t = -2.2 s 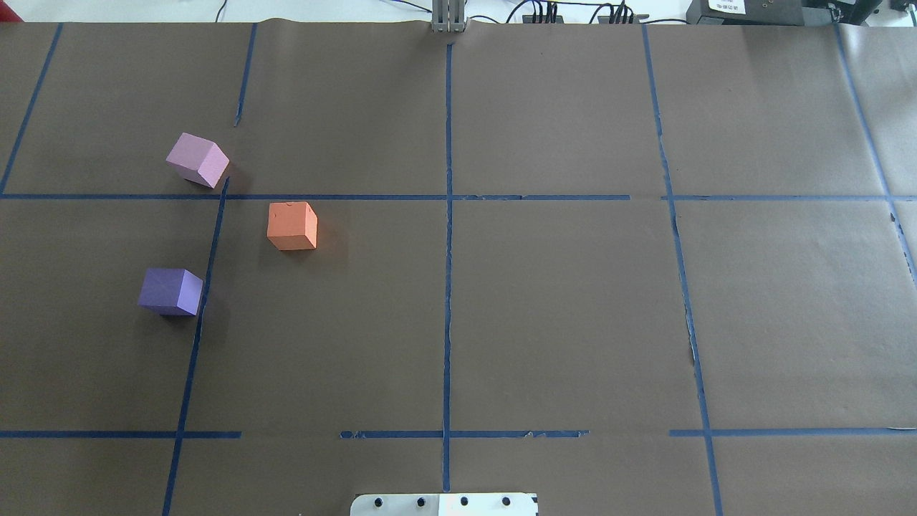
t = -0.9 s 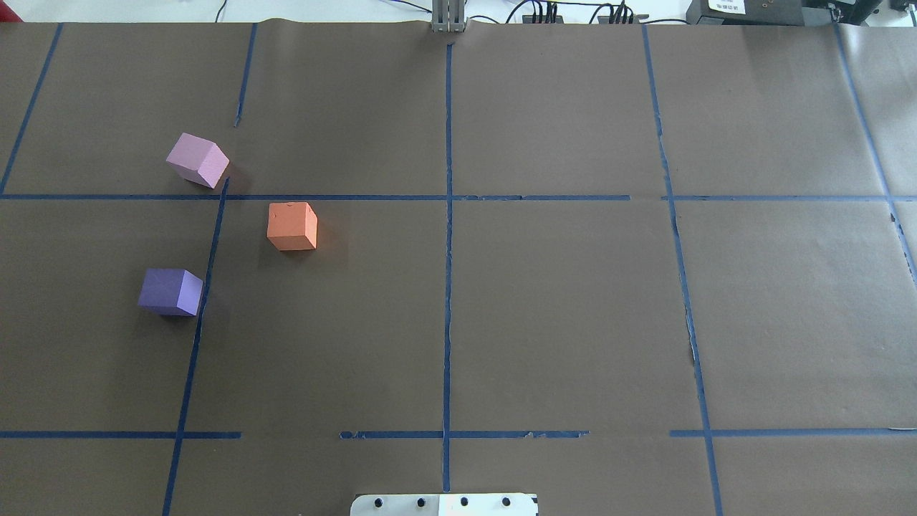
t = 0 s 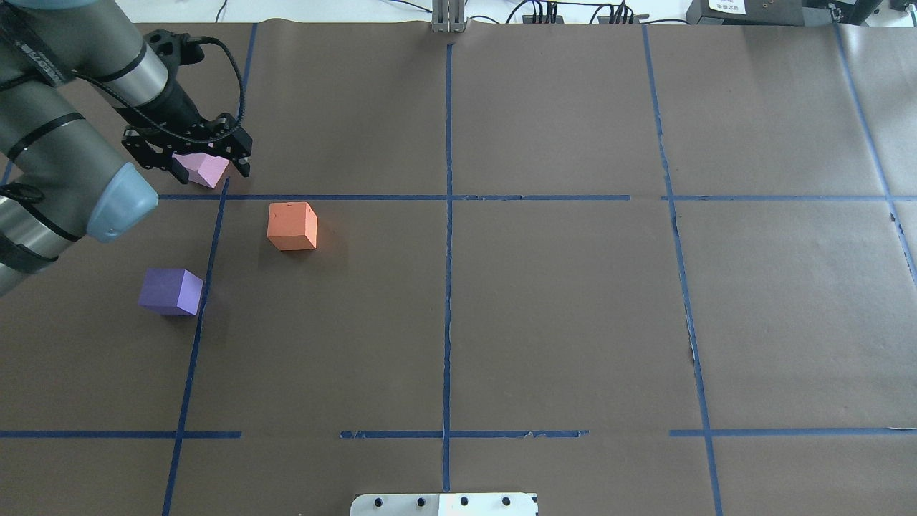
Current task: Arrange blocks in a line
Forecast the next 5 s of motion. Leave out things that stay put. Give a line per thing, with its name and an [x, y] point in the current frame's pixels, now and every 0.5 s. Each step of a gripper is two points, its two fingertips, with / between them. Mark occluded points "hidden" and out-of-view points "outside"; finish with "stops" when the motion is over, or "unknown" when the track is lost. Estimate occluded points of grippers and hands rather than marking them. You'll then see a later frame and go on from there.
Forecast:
orange block: [292, 225] [292, 225] [292, 225] [292, 225] [292, 225] [292, 225] [275, 213] [226, 186] [179, 185] [140, 186] [166, 201]
robot's left gripper: [189, 181]/[244, 175] [230, 209]/[284, 203] [240, 215]/[294, 208] [256, 223]/[307, 214] [263, 229]/[314, 221] [267, 232]/[315, 224] [267, 218]/[298, 213] [196, 177]/[230, 175] [96, 181]/[132, 184] [128, 191]/[160, 191] [170, 208]/[200, 208]

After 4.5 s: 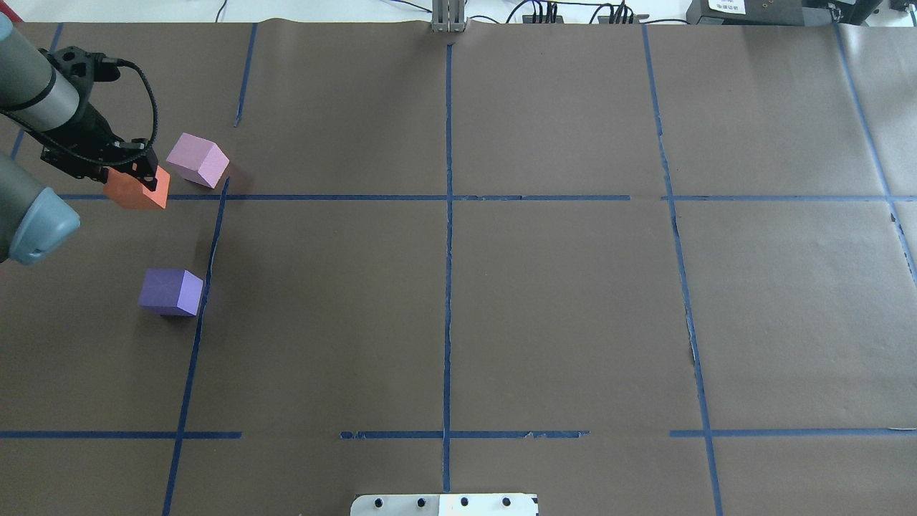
orange block: [138, 185] [163, 200] [189, 214] [187, 219] stops
robot's left gripper: [123, 190]/[154, 190] [167, 206]/[197, 205] [180, 222]/[209, 221] [175, 225]/[204, 225] [169, 229]/[199, 229] [157, 226]/[207, 226] [131, 191]/[184, 190] [19, 131]/[78, 138] outside outside outside

